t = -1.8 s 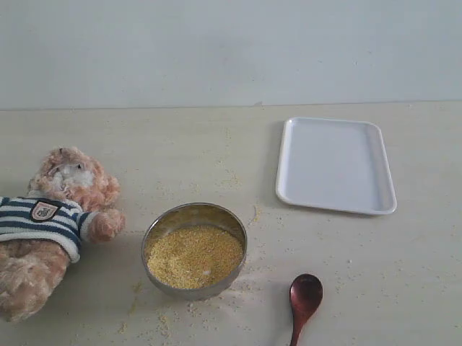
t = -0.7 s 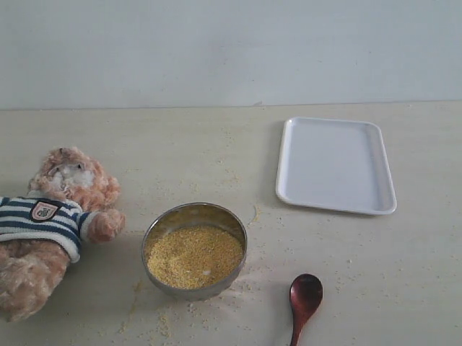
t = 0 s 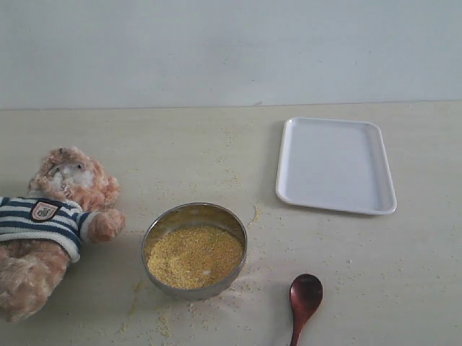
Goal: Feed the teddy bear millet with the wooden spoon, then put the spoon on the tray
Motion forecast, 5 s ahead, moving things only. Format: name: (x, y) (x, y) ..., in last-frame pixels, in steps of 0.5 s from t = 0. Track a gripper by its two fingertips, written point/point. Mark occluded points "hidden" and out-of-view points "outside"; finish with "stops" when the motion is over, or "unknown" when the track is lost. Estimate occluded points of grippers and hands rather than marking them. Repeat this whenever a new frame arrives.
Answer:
teddy bear in striped sweater: (52, 228) (54, 226) (50, 216) (46, 206) (42, 197) (44, 196) (45, 197) (44, 199) (45, 205) stops
robot's left gripper: outside outside/(37, 211) (35, 238)/(57, 197) (51, 191)/(55, 179) (11, 184)/(17, 171) (19, 189)/(24, 176) (17, 184)/(22, 171) (16, 186)/(21, 173) (17, 190)/(23, 178) stops
robot's right gripper: outside outside outside outside outside outside outside outside outside (356, 231)/(357, 230) outside/(308, 318)

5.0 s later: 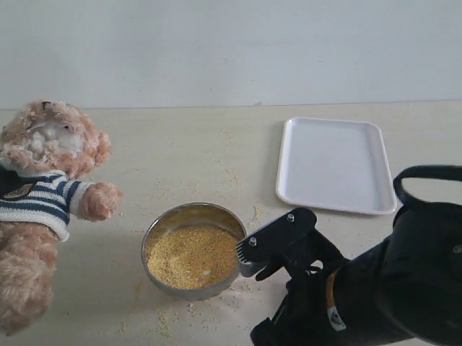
teddy bear in striped sweater: (45, 205) (45, 205) (45, 205) (45, 205) (45, 203) (46, 202) (46, 199) (48, 195) stops
dark red wooden spoon: hidden hidden hidden (319, 320) (319, 320) (319, 320) (319, 320) (319, 320) (311, 322) (305, 323) (307, 323)
robot's left gripper: (17, 190)/(23, 178) (17, 190)/(23, 178) (17, 190)/(23, 178) (17, 190)/(23, 178) (18, 189)/(23, 177) (19, 187)/(24, 175) (19, 185)/(24, 172) (22, 180)/(25, 168) stops
robot's right gripper: outside/(308, 318) outside/(321, 345) outside/(385, 330) outside outside outside outside outside outside outside outside

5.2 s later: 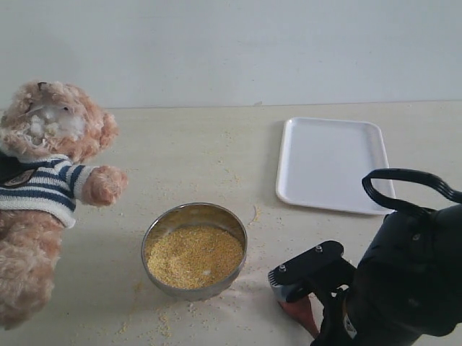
teddy bear in striped sweater: (48, 192) (48, 192) (46, 188) (46, 188) (46, 190) (46, 190) (46, 190) (46, 190) (46, 190) (47, 192) (51, 211)
dark red wooden spoon: (308, 322) (308, 322) (296, 317) (367, 292) hidden hidden hidden hidden (242, 255) (242, 251) (238, 250)
robot's left gripper: (21, 177)/(25, 165) (21, 177)/(25, 164) (20, 173)/(23, 161) (20, 173)/(23, 161) (20, 175)/(23, 162) (20, 175)/(23, 162) (20, 175)/(23, 162) (20, 175)/(23, 162) (20, 175)/(23, 162) (20, 175)/(23, 162) (29, 205)/(33, 192)
robot's right gripper: outside outside outside (366, 306)/(373, 298) (331, 136)/(331, 125) (245, 202)/(240, 193) (250, 241)/(245, 231) (255, 261)/(250, 251) (255, 263)/(253, 252) (252, 255)/(251, 245) (265, 259)/(266, 249)

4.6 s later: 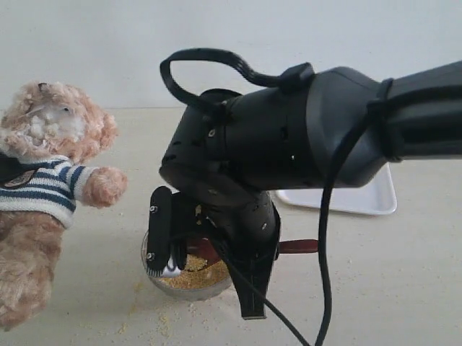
teddy bear in striped sweater: (48, 193) (52, 216) (57, 239) (62, 261) (66, 283) (68, 295) (70, 301) (72, 297) (72, 296) (72, 289) (71, 281)
dark red wooden spoon: (242, 250) (237, 250) (232, 250) (234, 239) (237, 212) (193, 197) (140, 220) (128, 222) (131, 218) hidden hidden
robot's left gripper: (21, 178)/(25, 165) (29, 209)/(34, 196) (41, 228)/(45, 216) (49, 253)/(53, 240) (48, 291)/(55, 275) (54, 313)/(61, 295) (55, 316)/(62, 299) (60, 310)/(66, 292) (61, 307)/(66, 291) (62, 305)/(67, 288) (59, 288)/(63, 271)
robot's right gripper: (258, 259)/(257, 248) (265, 255)/(265, 245) (239, 263)/(241, 253) (239, 263)/(242, 253) (259, 220)/(260, 210) (230, 212)/(232, 202) (155, 230)/(158, 220) (145, 233)/(148, 222) (150, 228)/(152, 217) (159, 222)/(160, 210) (151, 211)/(151, 200)

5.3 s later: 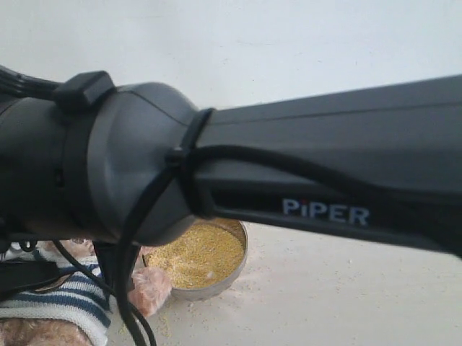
teddy bear in striped sweater: (71, 275) (70, 275) (70, 275) (68, 272) (59, 254) (56, 242) (55, 241) (54, 247) (54, 252) stops
dark red wooden spoon: hidden hidden hidden (188, 164) (241, 213) (249, 220) hidden hidden (229, 255) (232, 259) (234, 256)
robot's left gripper: (59, 288)/(63, 271) (59, 288)/(63, 271) (59, 289)/(63, 271) (56, 289)/(61, 272) (49, 258)/(53, 242) (45, 244)/(48, 227) (45, 242)/(48, 225) (42, 247)/(47, 233) stops
robot's right gripper: (152, 207)/(152, 196) (139, 207)/(139, 195) (155, 206)/(154, 194) (201, 175)/(204, 164) (244, 215)/(246, 205) (264, 222)/(262, 212) (251, 241)/(249, 231) (245, 261)/(243, 251) (248, 261)/(246, 251) (250, 271)/(249, 260) (248, 264)/(247, 254)

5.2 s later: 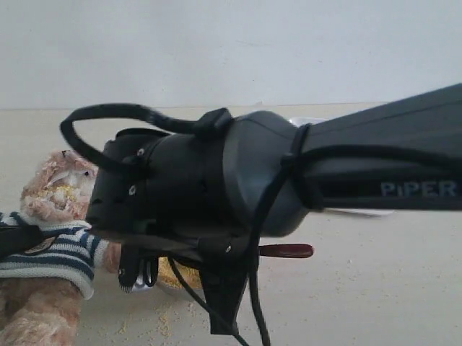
teddy bear in striped sweater: (54, 249) (55, 250) (60, 260) (67, 277) (67, 283) stops
dark red wooden spoon: (235, 254) (246, 260) (241, 263) (230, 247) (199, 239) (145, 238) (147, 230) (136, 231) (123, 218) hidden hidden
robot's left gripper: (40, 248)/(46, 233) (41, 248)/(46, 234) (49, 258)/(53, 244) (55, 286)/(61, 272) (54, 288)/(60, 274) stops
robot's right gripper: (250, 260)/(250, 248) (272, 258)/(274, 247) (251, 281)/(254, 270) (246, 252)/(249, 241) (186, 247)/(192, 237) (139, 251)/(147, 242) (150, 250)/(158, 241) (147, 244)/(153, 234) (140, 221)/(141, 210) (144, 222)/(144, 211) (159, 208)/(157, 197)

